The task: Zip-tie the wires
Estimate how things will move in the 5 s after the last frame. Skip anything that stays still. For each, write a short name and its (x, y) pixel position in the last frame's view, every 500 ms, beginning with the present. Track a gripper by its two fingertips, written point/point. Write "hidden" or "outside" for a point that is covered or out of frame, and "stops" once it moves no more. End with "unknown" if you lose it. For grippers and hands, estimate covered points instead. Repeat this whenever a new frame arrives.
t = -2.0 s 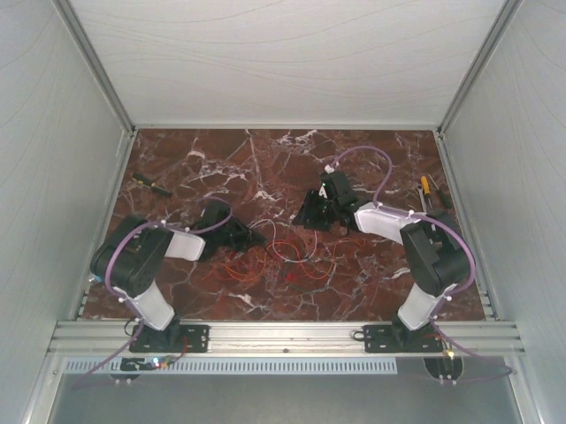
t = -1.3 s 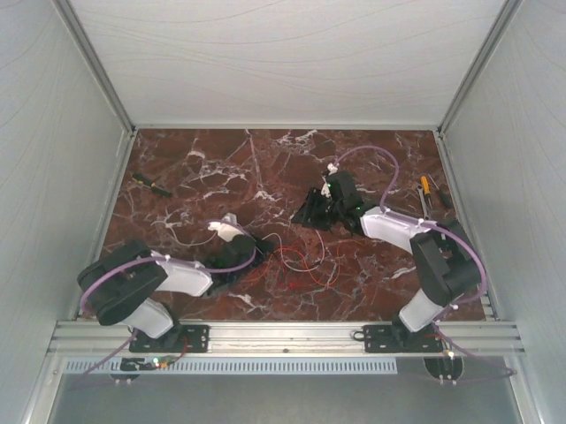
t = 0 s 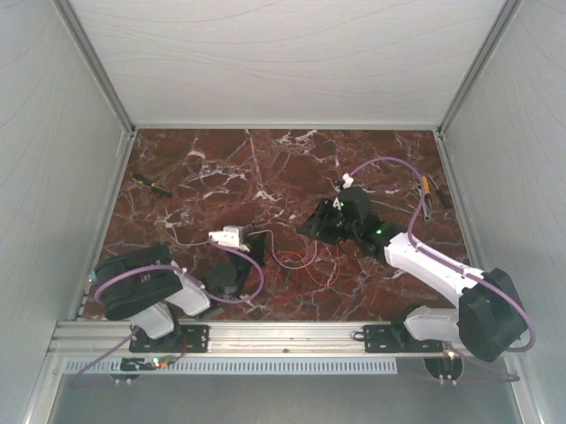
black zip tie: (262, 246) (265, 240) (267, 235) (268, 234) (268, 234) (270, 232) (270, 236) (269, 240) (262, 254) (261, 266) (261, 253)
white wire: (266, 232) (265, 225) (264, 219) stops
robot's left gripper: (261, 231)/(262, 231) (258, 208)/(260, 209) (257, 212)/(268, 214) (260, 249)/(268, 250) (263, 261)/(269, 262) (270, 257)/(270, 257) (268, 255)/(268, 255) (271, 252)/(271, 252) (261, 262)/(261, 262) (250, 283)/(250, 283) (251, 262)/(251, 262)
robot's right gripper: (299, 230)/(307, 234) (308, 224)/(316, 227) (306, 225)/(314, 225) (310, 226)/(318, 226) (315, 229)/(324, 229) (319, 230)/(327, 231) (319, 231)/(328, 232) (319, 232)/(328, 233) (316, 222)/(325, 223) (316, 235)/(325, 241) (267, 243)/(285, 256)

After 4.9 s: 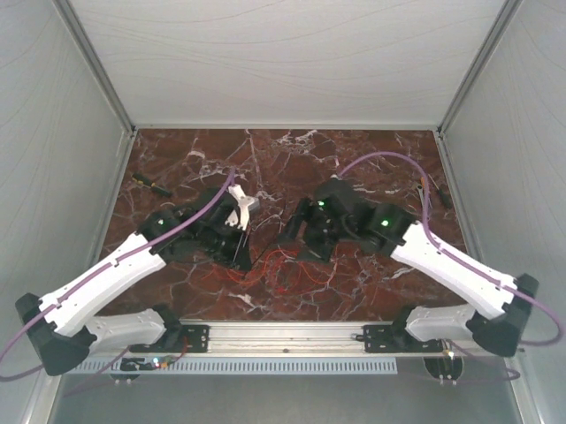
black zip tie: (261, 255) (262, 246) (270, 240) (285, 223) (292, 225) (299, 228) (304, 229) (303, 229) (298, 236) (287, 257) (280, 274)
robot's left gripper: (251, 266)/(251, 266) (250, 261)/(250, 261) (252, 262)/(258, 266) (229, 231)/(250, 254) (266, 227)/(275, 256) (286, 222)/(291, 247) (300, 233)/(301, 248) (300, 241)/(301, 246) (299, 247)/(299, 247) (278, 266)/(278, 266) (276, 290)/(276, 290)
robot's right gripper: (277, 242)/(295, 255) (262, 242)/(274, 251) (267, 240)/(267, 240) (284, 212)/(284, 212) (288, 218)/(288, 218) (293, 229)/(293, 229) (292, 229)/(292, 229) (291, 228)/(291, 228) (290, 229)/(290, 230) (319, 224)/(326, 246) (343, 232)/(350, 253)

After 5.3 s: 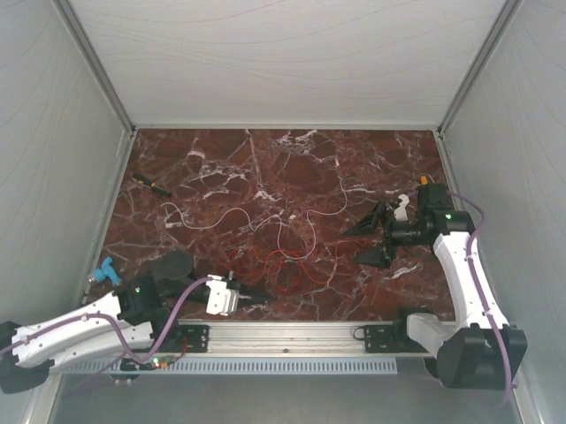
black zip tie: (277, 284) (276, 287) (274, 288) (273, 285) (274, 278) (275, 267) (272, 254) (273, 245) stops
robot's left gripper: (274, 301)/(274, 301) (274, 309)/(274, 309) (274, 316)/(274, 316) (278, 307)/(278, 307) (279, 304)/(279, 304) (273, 288)/(273, 288) (272, 268)/(272, 268) stops
robot's right gripper: (344, 236)/(351, 257) (344, 238)/(351, 259) (343, 241)/(351, 262) (343, 232)/(350, 252) (339, 227)/(347, 246) (330, 231)/(340, 249) (309, 218)/(321, 232) (300, 221)/(312, 233) (290, 201)/(295, 205) (265, 214)/(268, 215) (257, 233)/(259, 235)

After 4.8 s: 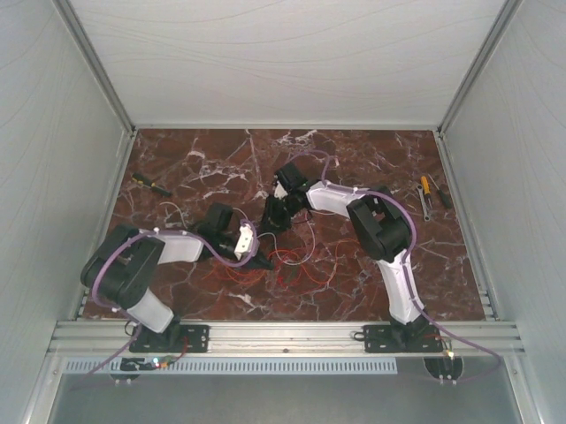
black zip tie: (273, 243) (275, 241) (279, 239) (278, 240) (277, 242) (276, 243) (276, 243) (279, 242) (286, 239) (292, 237) (295, 237)
white wire: (264, 225) (266, 224) (266, 224) (266, 224) (266, 224) (266, 224) (266, 224) (268, 225) (272, 225) (277, 226) (281, 228)
robot's left gripper: (274, 268)/(274, 268) (275, 267)/(275, 267) (275, 268)/(275, 268) (276, 268)/(276, 268) (276, 267)/(276, 267) (276, 268)/(276, 268) (276, 268)/(276, 268) (278, 266)/(278, 266) (283, 263)/(283, 263) (295, 255)/(295, 255) (298, 249)/(298, 249)
robot's right gripper: (258, 234)/(260, 235) (262, 217)/(267, 219) (283, 211)/(291, 216) (274, 218)/(280, 224) (275, 230)/(276, 231) (273, 228)/(274, 229) (273, 227)/(273, 227) (277, 224)/(277, 224) (286, 227)/(286, 227) (291, 220)/(291, 220) (291, 223)/(291, 223)

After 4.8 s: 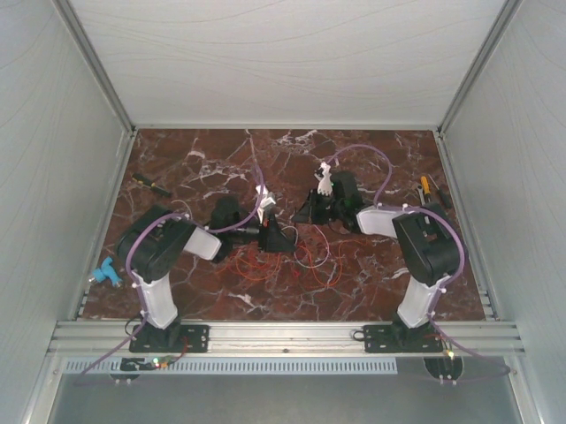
black zip tie: (294, 236) (296, 240) (293, 239) (292, 240) (289, 244) stops
white wire: (279, 227) (282, 230) (284, 232) (286, 234) (288, 235) stops
robot's right gripper: (292, 220)/(292, 220) (295, 229)/(295, 229) (291, 222)/(291, 222) (294, 225)/(294, 225) (291, 230)/(291, 230) (291, 236)/(291, 236) stops

